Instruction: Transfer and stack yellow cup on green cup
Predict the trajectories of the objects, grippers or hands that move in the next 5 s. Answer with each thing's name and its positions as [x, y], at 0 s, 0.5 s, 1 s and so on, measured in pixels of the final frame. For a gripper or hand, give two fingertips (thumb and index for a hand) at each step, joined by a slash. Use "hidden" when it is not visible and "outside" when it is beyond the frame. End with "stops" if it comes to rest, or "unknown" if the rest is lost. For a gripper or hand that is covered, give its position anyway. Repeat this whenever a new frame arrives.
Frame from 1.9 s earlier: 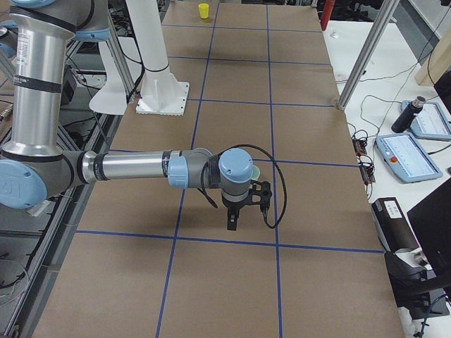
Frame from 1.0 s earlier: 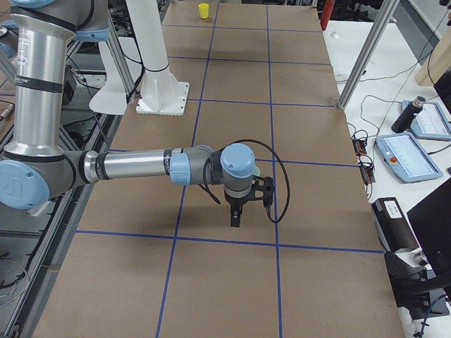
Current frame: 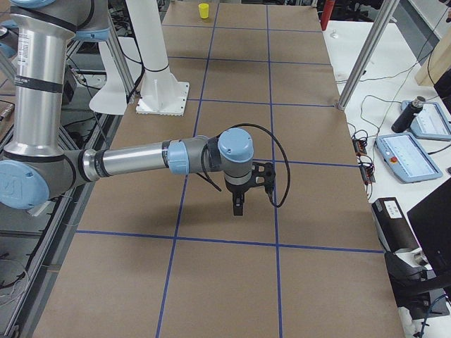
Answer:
human hand: outside outside [432, 15]/[435, 23] [431, 16]/[434, 23] [430, 17]/[433, 24] [429, 17]/[432, 24] [427, 17]/[431, 24] [425, 16]/[429, 24] stops
robot's left gripper: outside outside/[231, 5] outside/[221, 3] outside/[216, 3] [205, 9]/[216, 12] [201, 9]/[212, 11] [200, 11]/[211, 11] [200, 11]/[211, 11] [200, 11]/[210, 11] stops
robot's right gripper: [240, 187]/[239, 211] [237, 189]/[235, 213] [238, 187]/[236, 211] [241, 180]/[240, 204] [241, 176]/[240, 200] [241, 176]/[240, 200] [241, 177]/[240, 200] [241, 176]/[241, 200] stops

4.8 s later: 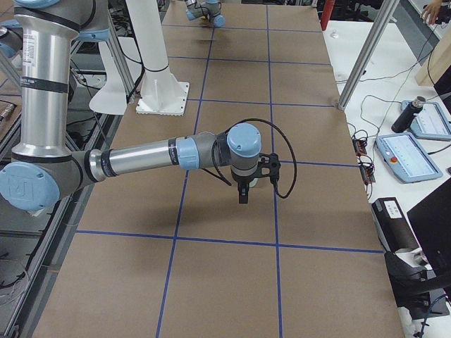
yellow cup: [204, 11] hidden hidden hidden [212, 1] [228, 4] [249, 11] [268, 18] [275, 24] [272, 33] [264, 43]
human hand: [421, 16]/[426, 23] [426, 13]/[430, 20] [430, 11]/[434, 17] [434, 8]/[438, 13] outside outside outside outside outside outside outside
robot's left gripper: [197, 10]/[207, 10] [197, 10]/[206, 10] [197, 9]/[205, 10] [195, 1]/[203, 3] outside outside/[234, 3] [248, 4]/[255, 11] [266, 18]/[271, 25] [275, 23]/[277, 30] [274, 34]/[273, 39] [266, 45]/[263, 50]
robot's right gripper: [244, 174]/[244, 198] [244, 174]/[244, 198] [244, 174]/[244, 198] [247, 172]/[247, 195] [248, 171]/[248, 195] [249, 169]/[249, 193] [250, 168]/[249, 192] [250, 165]/[249, 189] [256, 158]/[256, 182] [275, 140]/[276, 162] [278, 111]/[282, 130]

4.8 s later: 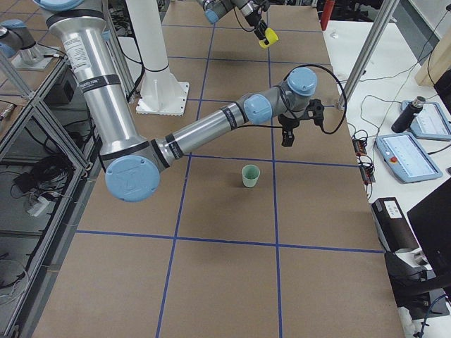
yellow cup: [268, 38] [258, 49] [247, 60] [237, 70] [235, 73] [233, 75] [231, 77] stops
robot's left gripper: [270, 39]/[268, 44] [259, 53]/[254, 58] [247, 66]/[239, 69] [241, 74]/[232, 76] [240, 79]/[230, 80] [239, 79]/[229, 80] [237, 84]/[226, 85] [238, 87]/[227, 89] stops
robot's right gripper: [282, 124]/[284, 144] [271, 100]/[276, 117] [262, 91]/[268, 108] [251, 83]/[256, 100] [240, 78]/[245, 94] [240, 79]/[242, 93] [240, 80]/[242, 94] [239, 81]/[241, 95] [238, 82]/[240, 95] stops

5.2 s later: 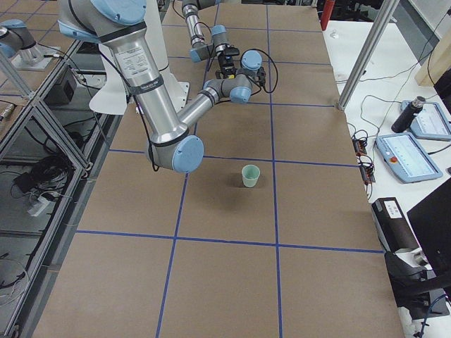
robot's left gripper: [238, 88]/[227, 90] [238, 89]/[227, 90] [238, 89]/[227, 91] [238, 89]/[227, 91] [238, 89]/[227, 91] [238, 89]/[227, 91] [239, 88]/[225, 90] [240, 87]/[224, 89] [240, 86]/[224, 88] [243, 83]/[227, 86] [257, 76]/[243, 83]
robot's right gripper: [236, 85]/[237, 95] [236, 86]/[237, 94] [235, 87]/[235, 93] [234, 88]/[235, 93] [234, 90]/[235, 93] [235, 91]/[235, 92] [234, 92]/[235, 93] [234, 94]/[234, 95] [244, 98]/[244, 99] [267, 109]/[267, 110] [285, 130]/[285, 131]

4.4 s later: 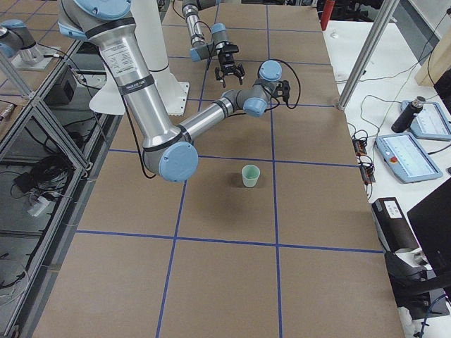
yellow cup: hidden hidden hidden [276, 149] [261, 160] [256, 165] [254, 165] [252, 166] [251, 167] [250, 169] [250, 171]
robot's left gripper: [241, 84]/[226, 87] [252, 78]/[238, 84] [270, 69]/[259, 77] [277, 58]/[267, 68] [274, 46]/[265, 55] [273, 39]/[266, 47] [273, 38]/[266, 46] [273, 38]/[266, 46] [273, 38]/[266, 46] [273, 37]/[266, 45] [277, 26]/[270, 34]
robot's right gripper: [260, 105]/[260, 106] [282, 125]/[282, 126] [291, 145]/[291, 146] [280, 151]/[280, 152] [267, 163]/[267, 164] [262, 168]/[262, 169] [260, 167]/[260, 168] [257, 168]/[257, 169] [256, 169]/[256, 170] [254, 166]/[258, 176] [255, 162]/[260, 180]

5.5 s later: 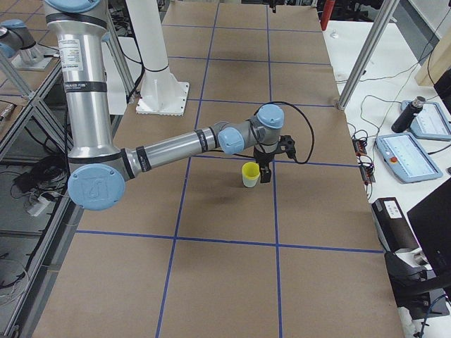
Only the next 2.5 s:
robot's left gripper: [281, 4]/[274, 13] outside/[268, 5] outside outside outside outside
robot's right gripper: [258, 163]/[263, 182] [261, 173]/[264, 193] [259, 186]/[260, 208] [252, 203]/[252, 227] [246, 213]/[245, 238] [244, 214]/[244, 239]

